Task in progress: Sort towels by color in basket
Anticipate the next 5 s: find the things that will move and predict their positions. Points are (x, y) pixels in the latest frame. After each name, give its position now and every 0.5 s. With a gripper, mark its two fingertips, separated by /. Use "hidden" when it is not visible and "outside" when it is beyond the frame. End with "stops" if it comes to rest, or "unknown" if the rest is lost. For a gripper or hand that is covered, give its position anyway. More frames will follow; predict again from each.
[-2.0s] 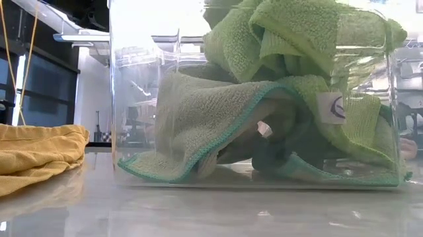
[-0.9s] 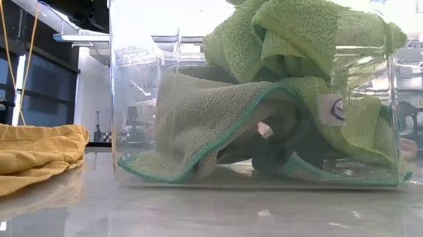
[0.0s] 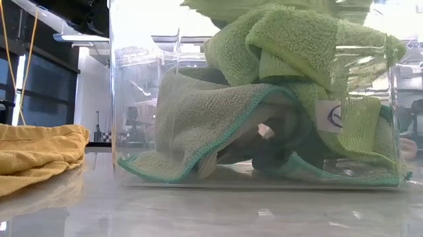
green towel: (274, 1) (258, 5) (274, 20) (280, 25) stops
robot's left gripper: (132, 38)/(137, 40) (132, 38)/(137, 40) (132, 38)/(137, 40) (132, 38)/(137, 40) (132, 38)/(137, 39) (134, 42)/(139, 43) (141, 63)/(147, 65) (146, 73)/(152, 76) (150, 71)/(156, 73) stops
robot's right gripper: outside/(301, 13) outside (261, 84)/(250, 91) (252, 43)/(241, 53) (239, 48)/(223, 59) outside (264, 87)/(263, 89) (248, 147)/(248, 143) (246, 173)/(246, 172) (270, 100)/(270, 99) outside

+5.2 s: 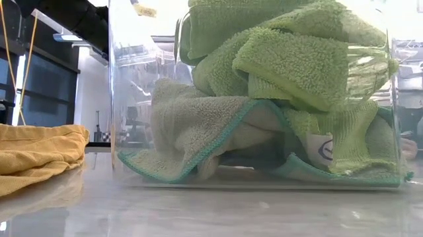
green towel: (279, 28) (276, 43) (272, 61) (268, 74) (268, 74) (268, 76) stops
gray towel with teal trim: hidden (245, 13) (247, 19) (250, 28) stops
robot's left gripper: (150, 68)/(155, 71) (150, 68)/(155, 70) (159, 55)/(163, 55) (153, 6)/(153, 3) (151, 8)/(151, 4) (150, 13)/(150, 9) (150, 14)/(149, 10) (143, 33)/(143, 30) (143, 36)/(143, 33) (109, 76)/(111, 74) (62, 127)/(69, 130)
robot's right gripper: outside outside/(271, 1) (249, 88)/(240, 93) (256, 26)/(246, 38) (230, 38)/(228, 43) (241, 70)/(242, 74) (234, 30)/(234, 36) (243, 42)/(248, 45) (249, 95)/(250, 98) (244, 22)/(247, 25) outside

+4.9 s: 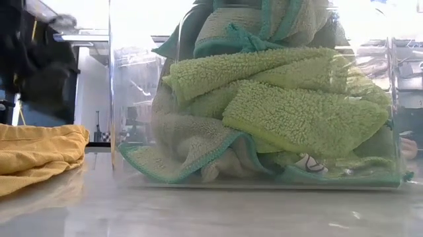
small yellow towel: hidden hidden (100, 109) (96, 71) (98, 72) hidden hidden hidden hidden hidden hidden
robot's left gripper: (69, 115)/(75, 117) (70, 152)/(73, 153) (131, 86)/(131, 86) (141, 44)/(141, 44) (140, 46)/(141, 46) (121, 84)/(125, 85) (116, 80)/(124, 84) (111, 79)/(121, 84) (120, 90)/(130, 93) (108, 117)/(108, 116) outside
robot's right gripper: outside outside (167, 30)/(173, 35) (149, 46)/(155, 50) (157, 67)/(158, 67) (231, 35)/(231, 35) (228, 95)/(229, 95) (233, 84)/(237, 87) (217, 107)/(220, 110) (205, 61)/(207, 64) (227, 36)/(222, 42)

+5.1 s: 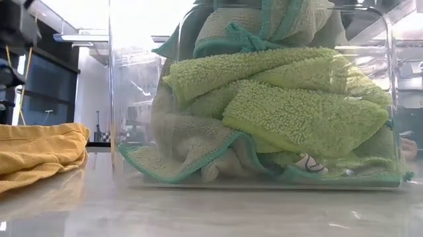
large yellow towel: (38, 151) (54, 141) (69, 131) (85, 121) (93, 113) (92, 101) (92, 93) (101, 106) (110, 119) (116, 128) (111, 125)
robot's left gripper: outside (89, 113)/(88, 114) (119, 17)/(119, 17) (103, 79)/(103, 79) (105, 68)/(105, 68) (114, 44)/(114, 44) (118, 27)/(118, 27) (117, 27)/(120, 28) (104, 64)/(107, 65) (101, 64)/(102, 67) (140, 51)/(137, 61)
robot's right gripper: (233, 43)/(227, 50) (233, 56)/(230, 62) (232, 57)/(229, 63) (231, 58)/(229, 64) (222, 22)/(221, 30) (155, 45)/(164, 53) (115, 61)/(129, 69) (136, 83)/(137, 83) (166, 88)/(166, 88) (158, 89)/(161, 90) (142, 93)/(142, 93)

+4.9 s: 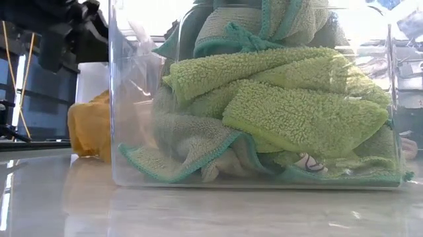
large yellow towel: (111, 125) (111, 122) (116, 110) (120, 98) (123, 89) (114, 92) hidden hidden hidden hidden hidden
robot's left gripper: (134, 51)/(133, 58) (147, 63)/(143, 78) (145, 80)/(145, 80) (137, 51)/(137, 51) (139, 34)/(139, 34) (138, 12)/(138, 11) (138, 66)/(141, 62) (137, 71)/(140, 69) stops
robot's right gripper: (142, 91)/(143, 92) (139, 85)/(139, 86) (148, 65)/(150, 71) (156, 68)/(161, 67) (153, 52)/(163, 54) (138, 59)/(141, 61) (216, 38)/(216, 38) (223, 87)/(224, 87) (237, 91)/(242, 93) (211, 83)/(212, 85) (217, 99)/(218, 100)

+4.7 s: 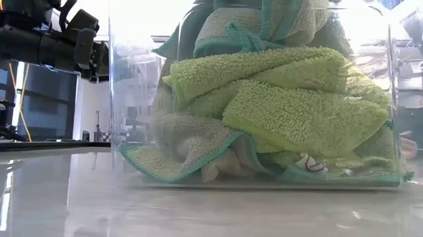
robot's left gripper: (137, 74)/(139, 71) (137, 75)/(139, 72) (136, 77)/(139, 74) (135, 80)/(138, 77) (134, 83)/(137, 81) (134, 84)/(137, 82) (136, 76)/(139, 73) (139, 59)/(141, 53) (139, 53)/(141, 46) (140, 55)/(141, 48) (140, 56)/(141, 50)
robot's right gripper: (218, 108)/(218, 108) (222, 82)/(222, 83) (231, 104)/(232, 104) (235, 119)/(235, 120) (240, 66)/(240, 66) (309, 109)/(310, 110) (310, 155)/(320, 155) (327, 170)/(330, 170) (291, 120)/(292, 120) (248, 47)/(248, 47) (214, 91)/(215, 91)

